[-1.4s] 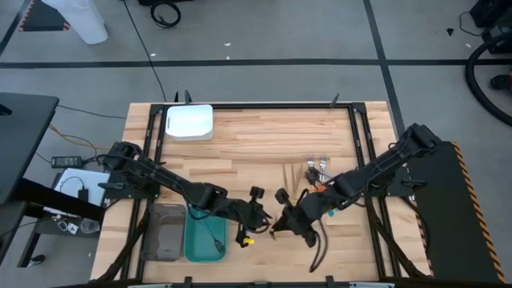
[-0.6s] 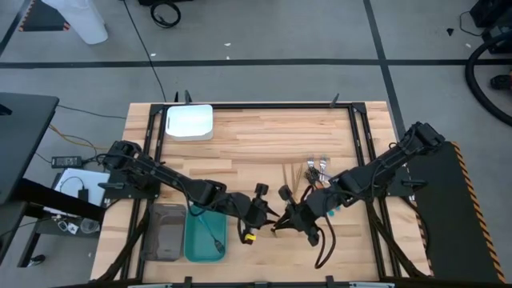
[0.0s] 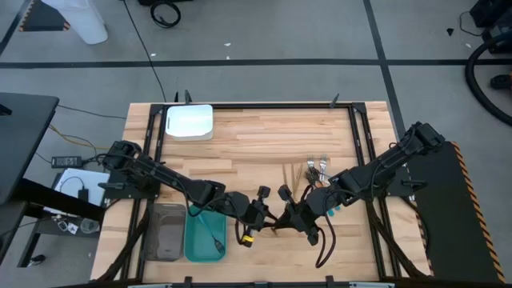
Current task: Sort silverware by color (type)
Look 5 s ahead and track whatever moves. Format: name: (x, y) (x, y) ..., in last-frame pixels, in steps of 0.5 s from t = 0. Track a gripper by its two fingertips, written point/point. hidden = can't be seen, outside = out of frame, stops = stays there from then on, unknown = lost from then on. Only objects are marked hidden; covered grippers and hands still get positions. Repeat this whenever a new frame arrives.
gold fork: (272, 225) (261, 225) (250, 224) (242, 224) hidden hidden hidden hidden hidden hidden hidden
robot's left gripper: (280, 222)/(279, 225) (280, 223)/(279, 224) (265, 217)/(265, 218) (237, 213)/(237, 214) (216, 221)/(216, 221) (197, 228)/(196, 229) (174, 231)/(173, 232) (161, 227)/(160, 228) (160, 225)/(159, 226) (161, 229)/(160, 230) (165, 228)/(161, 231)
robot's right gripper: (274, 228)/(274, 227) (275, 227)/(272, 223) (286, 221)/(281, 210) (284, 211)/(281, 201) (282, 211)/(279, 201) (281, 210)/(278, 200) stops

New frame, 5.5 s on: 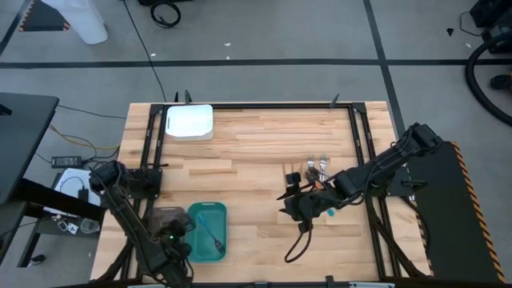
gold fork: (296, 186) (296, 186) (296, 186) (296, 186) (296, 186) (297, 188) (296, 188) (295, 189) (285, 208) (277, 226) (275, 240)
robot's left gripper: (177, 224)/(171, 228) (196, 225)/(191, 229) (210, 220)/(206, 224) (212, 219)/(207, 223) (211, 223)/(206, 227) (211, 222)/(206, 226) (211, 222)/(207, 226) (216, 218)/(212, 222) (235, 221)/(231, 224) (251, 222)/(247, 227) (268, 226)/(265, 231)
robot's right gripper: (280, 210)/(278, 200) (291, 209)/(288, 200) (302, 198)/(297, 190) (302, 188)/(298, 184) (300, 188)/(296, 185) (301, 188)/(298, 186) (299, 187)/(299, 186) (294, 189)/(293, 188) (285, 205)/(285, 204) (275, 222)/(275, 221) (273, 239)/(272, 238)

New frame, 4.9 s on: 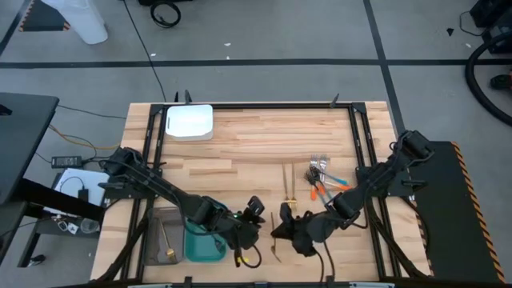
gold fork: (274, 238) (278, 246) (277, 245) (270, 247) (265, 250) hidden hidden hidden hidden (161, 233) (161, 231)
robot's left gripper: (265, 222)/(261, 227) (275, 224)/(272, 230) (277, 228)/(274, 233) (275, 232)/(274, 233) (257, 228)/(256, 229) (233, 228)/(232, 228) (208, 228)/(207, 229) (178, 225)/(177, 226) (163, 230)/(161, 230) (160, 224)/(159, 225) (157, 223)/(156, 224)
robot's right gripper: (272, 236)/(272, 235) (275, 242)/(274, 241) (273, 239)/(272, 238) (273, 238)/(271, 235) (277, 234)/(273, 226) (280, 223)/(276, 216) (279, 219)/(275, 212) stops

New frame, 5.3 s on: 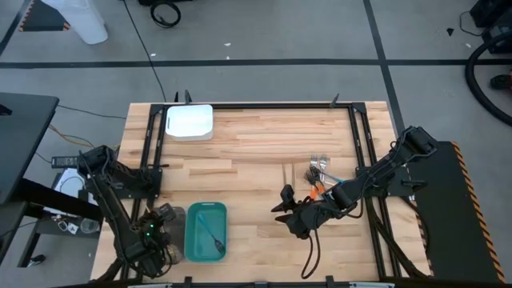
robot's left gripper: (153, 217)/(152, 217) (159, 224)/(157, 225) (159, 218)/(156, 220) (166, 226)/(162, 228) (166, 223)/(161, 227) (162, 225)/(161, 226) (165, 228)/(164, 229) (170, 228)/(166, 231) (169, 226)/(164, 230) (164, 224)/(159, 228) (167, 218)/(161, 222)

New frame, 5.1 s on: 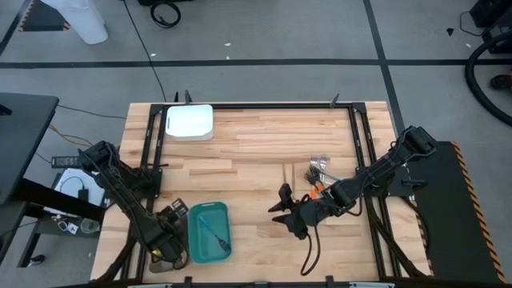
gold fork: (286, 186) (286, 186) (286, 186) (286, 186) (286, 186) (286, 186) (286, 186) (286, 186) (286, 186) (284, 188) (275, 198)
robot's left gripper: (168, 215)/(163, 218) (172, 208)/(167, 212) (189, 208)/(185, 212) (200, 212)/(196, 216) (201, 210)/(197, 214) (206, 209)/(202, 213) (207, 211)/(203, 215) (207, 212)/(204, 216) (207, 212)/(204, 216) (208, 212)/(204, 216) (216, 216)/(213, 221)
robot's right gripper: (272, 219)/(269, 211) (272, 219)/(269, 211) (275, 212)/(272, 204) (283, 199)/(280, 192) (297, 193)/(293, 189) (293, 194)/(289, 190) (289, 191)/(284, 188) (289, 190)/(285, 189) (287, 194)/(284, 193) (286, 194)/(286, 194) (274, 197)/(274, 197)

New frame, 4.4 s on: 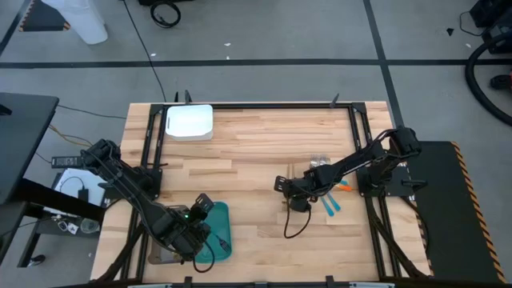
gold fork: (286, 186) (277, 196) (267, 206) (260, 215) (259, 224) (257, 224) (257, 223) (250, 228) (229, 234) (211, 232) hidden
robot's left gripper: (208, 212)/(204, 216) (214, 218)/(211, 223) (226, 209)/(223, 215) (242, 208)/(237, 217) (258, 209)/(253, 218) (259, 210)/(255, 218) (256, 215)/(256, 216) (247, 218)/(247, 219) (225, 220)/(224, 221) (202, 216)/(201, 218) (177, 220)/(176, 221)
robot's right gripper: (287, 194)/(287, 194) (278, 196)/(278, 196) (265, 208)/(265, 208) (259, 220)/(259, 220) (258, 227)/(258, 227) (257, 222)/(256, 222) (257, 222)/(256, 222) (258, 226)/(256, 218) (259, 219)/(257, 210) stops

